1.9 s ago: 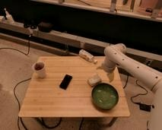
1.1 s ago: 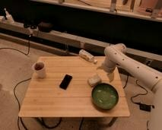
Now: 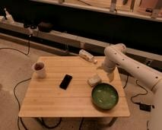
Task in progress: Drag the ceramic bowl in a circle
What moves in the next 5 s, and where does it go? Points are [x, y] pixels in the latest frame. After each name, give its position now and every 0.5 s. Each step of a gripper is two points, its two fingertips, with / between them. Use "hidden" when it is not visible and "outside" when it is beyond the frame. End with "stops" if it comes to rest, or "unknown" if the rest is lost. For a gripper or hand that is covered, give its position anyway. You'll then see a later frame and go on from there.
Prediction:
green ceramic bowl: [105, 96] [105, 96] [105, 96] [105, 96] [105, 96] [105, 96] [105, 96] [104, 95] [104, 90] [103, 85] [94, 88]
white sponge block: [94, 80] [94, 80] [94, 80] [94, 80] [94, 80] [94, 80] [95, 80] [95, 79] [93, 77] [92, 75] [90, 74]
robot's right gripper: [110, 82]/[98, 71] [110, 84]/[98, 73] [109, 89]/[95, 79] [107, 91]/[92, 84] [103, 92]/[88, 85] [101, 94]/[88, 88] [101, 92]/[92, 88] [98, 88]/[94, 86] [100, 87]/[97, 85] [95, 82]/[92, 80] [85, 88]/[81, 87]

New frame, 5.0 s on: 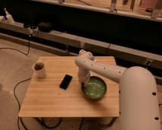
green ceramic bowl: [94, 88] [93, 94] [101, 94] [107, 90] [99, 84] [91, 87] [91, 95] [100, 101] [109, 95] [103, 89] [98, 89]
robot's right gripper: [85, 88]/[81, 87] [84, 94]/[80, 93] [92, 95]/[89, 94] [99, 85]/[96, 83] [91, 78]/[88, 76] [80, 85]/[77, 84] [82, 95]/[78, 94] [91, 99]/[87, 97] [101, 88]/[97, 87] [95, 83]/[92, 81] [87, 86]/[84, 85]

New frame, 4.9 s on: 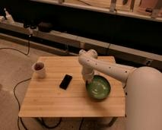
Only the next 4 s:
green ceramic bowl: [98, 88] [96, 94] [104, 99] [110, 96] [105, 88] [97, 86] [93, 93] [95, 100] [107, 101]
robot's right gripper: [89, 84]/[85, 83] [86, 92]/[82, 91] [94, 99]/[90, 98] [101, 93]/[97, 91] [98, 83]/[94, 81] [88, 84]/[84, 83] [82, 93]/[79, 92] [85, 101]/[81, 100] [97, 99]/[93, 97]

